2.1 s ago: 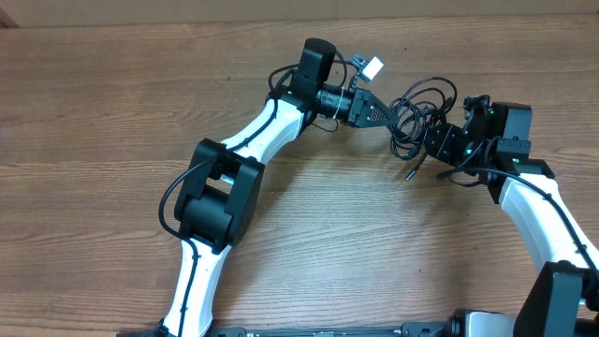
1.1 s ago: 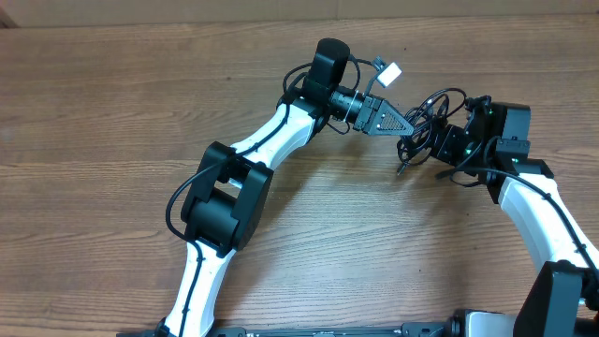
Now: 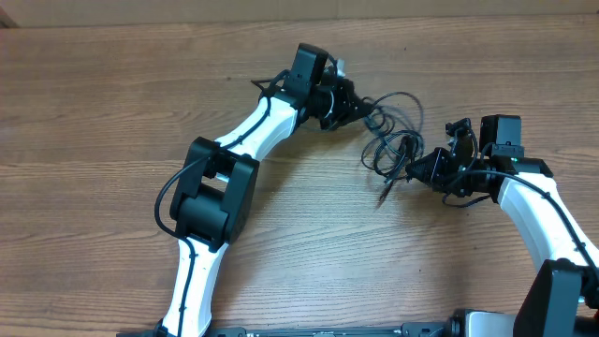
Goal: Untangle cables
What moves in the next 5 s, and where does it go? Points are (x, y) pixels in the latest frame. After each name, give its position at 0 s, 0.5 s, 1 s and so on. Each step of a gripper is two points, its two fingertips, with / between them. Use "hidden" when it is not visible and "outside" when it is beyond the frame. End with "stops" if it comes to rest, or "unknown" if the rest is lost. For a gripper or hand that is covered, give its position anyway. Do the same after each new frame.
tangled black cables: (393, 142) (384, 145) (354, 124) (383, 114) (384, 119) (385, 124) (387, 124) (386, 118) (383, 115) (402, 129) (402, 131)
robot's left gripper: (367, 110)/(367, 110) (352, 118)/(352, 117) (326, 102)/(326, 102) (359, 95)/(359, 95) (361, 104)/(361, 104) (362, 104)/(362, 104) (364, 102)/(364, 102) (364, 100)/(364, 100) (364, 99)/(364, 99) (390, 116)/(390, 116) (389, 114)/(389, 114)
robot's right gripper: (410, 171)/(410, 171) (411, 170)/(411, 170) (424, 177)/(429, 180) (417, 167)/(434, 176) (411, 148)/(428, 155) (399, 135)/(413, 140) (400, 135)/(414, 140) (420, 125)/(438, 132) (408, 118)/(424, 122) (413, 120)/(432, 124) (414, 124)/(433, 127)

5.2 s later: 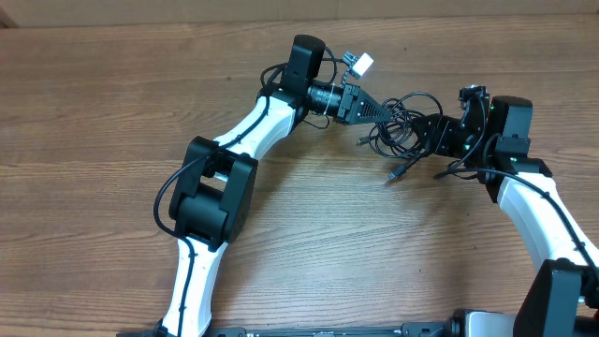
tangled black cables: (402, 131) (402, 132) (410, 131) (415, 131) (406, 128) (401, 126) (401, 124) (401, 124) (401, 124) (404, 130) (407, 131)
robot's left gripper: (389, 117)/(390, 117) (389, 121)/(389, 120) (389, 123)/(389, 123) (384, 120)/(384, 120) (376, 115)/(376, 115) (376, 115)/(376, 115) (376, 114)/(376, 114) (376, 114)/(376, 114) (376, 114)/(376, 114) (382, 119)/(382, 119) (386, 121)/(386, 121)
robot's right gripper: (416, 123)/(435, 127) (423, 122)/(447, 127) (446, 126)/(478, 136) (478, 130)/(516, 144) (502, 140)/(540, 157) (484, 137)/(523, 155) (453, 145)/(490, 161) (433, 141)/(467, 157) (426, 139)/(454, 152) (431, 122)/(459, 134) (430, 126)/(457, 139)

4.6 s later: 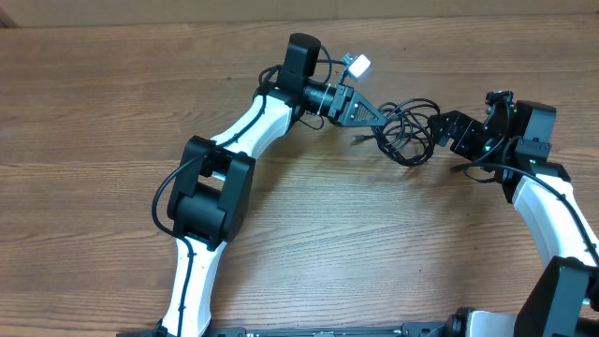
tangled black cables: (405, 132) (407, 130) (413, 134) (418, 133) (422, 136) (415, 131) (410, 125) (407, 119) (408, 116) (411, 115) (414, 114)
robot's left gripper: (385, 122)/(385, 122) (387, 119)/(387, 119) (396, 124)/(396, 123) (400, 121)/(400, 121) (400, 124)/(400, 124) (392, 118)/(392, 118) (383, 103)/(383, 103) (384, 97)/(384, 97) (395, 101)/(396, 101) (401, 102)/(401, 102) (401, 102)/(402, 102)
robot's right gripper: (431, 122)/(459, 134) (429, 128)/(457, 141) (430, 124)/(458, 137) (437, 120)/(468, 134) (469, 123)/(506, 142) (453, 147)/(483, 168) (429, 151)/(443, 163) (420, 146)/(430, 158) (414, 144)/(422, 156) (404, 140)/(412, 150) (414, 138)/(421, 150)

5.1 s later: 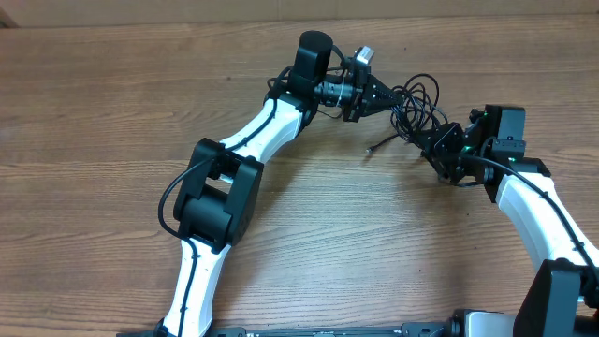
tangled black cables: (415, 114) (419, 118) (419, 120) (419, 123) (418, 121) (417, 119) (415, 116) (416, 118) (417, 120) (424, 125) (437, 128)
robot's left gripper: (402, 103)/(403, 103) (408, 107)/(408, 107) (410, 109)/(410, 109) (412, 108)/(412, 107) (411, 106)/(411, 105) (402, 98)/(403, 98) (403, 100)/(403, 100) (405, 101)/(405, 101) (405, 101)/(405, 101) (394, 95)/(401, 83) (368, 83)/(370, 79)
robot's right gripper: (416, 138)/(424, 150) (423, 139)/(429, 149) (425, 143)/(428, 147) (412, 144)/(419, 152) (406, 147)/(413, 154) (380, 143)/(401, 148) (388, 146)/(413, 136) (398, 144)/(404, 142) (400, 147)/(400, 147) (396, 141)/(396, 141) (427, 128)/(427, 128)

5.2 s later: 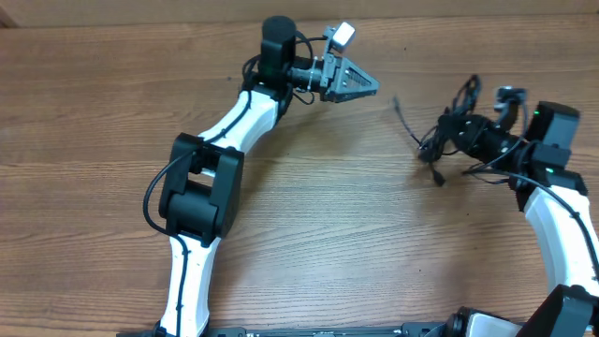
robot's left gripper: (380, 94)/(382, 90) (417, 113)/(422, 112) (413, 127)/(434, 126) (398, 115)/(432, 124) (397, 109)/(438, 126) (390, 108)/(433, 126) (397, 115)/(440, 134) (397, 114)/(440, 134) (390, 115)/(434, 133) (387, 112)/(430, 130) (378, 107)/(422, 125)
robot's right gripper: (444, 120)/(444, 120) (453, 109)/(453, 109) (454, 108)/(454, 108) (456, 108)/(456, 108) (456, 108)/(456, 108) (453, 109)/(453, 109) (452, 109)/(452, 109) (451, 110)/(451, 110) (451, 110)/(451, 110) (448, 111)/(448, 111) (434, 113)/(434, 113)

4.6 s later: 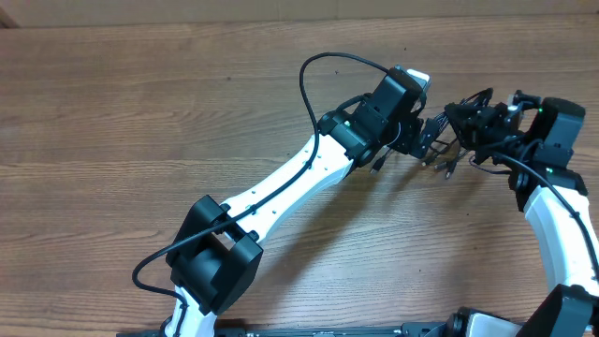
tangled black cables: (444, 130) (437, 126) (396, 120) (352, 113) (352, 112) (379, 120) (394, 127) (398, 130) (398, 132) (401, 135) (397, 137)
robot's left gripper: (385, 110)/(429, 129) (388, 111)/(416, 123) (400, 123)/(400, 123) (330, 101)/(330, 101) (351, 111)/(351, 111) (395, 111)/(395, 111) (406, 115)/(406, 116) (407, 117)/(407, 117) (417, 123)/(418, 123) (400, 122)/(400, 122) (369, 114)/(369, 114)
robot's right gripper: (444, 112)/(444, 112) (431, 113)/(431, 113) (425, 115)/(425, 115) (438, 115)/(438, 115) (438, 112)/(438, 120) (430, 115)/(433, 123) (407, 118)/(413, 124) (414, 116)/(419, 122) (415, 118)/(419, 122) (416, 124)/(416, 124) (460, 123)/(460, 123)

